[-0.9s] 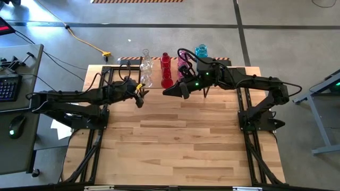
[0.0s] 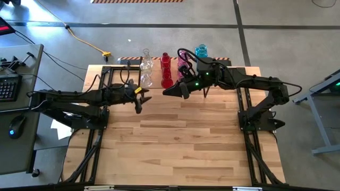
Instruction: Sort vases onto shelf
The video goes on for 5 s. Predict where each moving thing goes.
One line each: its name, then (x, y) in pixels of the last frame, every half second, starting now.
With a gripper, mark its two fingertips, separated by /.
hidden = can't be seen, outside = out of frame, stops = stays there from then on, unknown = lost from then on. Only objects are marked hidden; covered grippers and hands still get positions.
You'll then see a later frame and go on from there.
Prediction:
robot's left gripper: (150, 91)/(152, 97) (143, 87)/(145, 94) (134, 85)/(135, 93) (132, 89)/(133, 96) (134, 93)/(135, 100) (136, 95)/(137, 102) (138, 98)/(139, 104) (138, 99)/(139, 106) stops
robot's right gripper: (163, 93)/(164, 92) (163, 93)/(164, 92) (164, 92)/(164, 91) (167, 104)/(166, 102) (215, 99)/(211, 94) (239, 92)/(237, 86) (252, 96)/(250, 91) (231, 111)/(229, 107) (217, 117)/(215, 113) (215, 117)/(213, 114) (213, 119)/(212, 115)

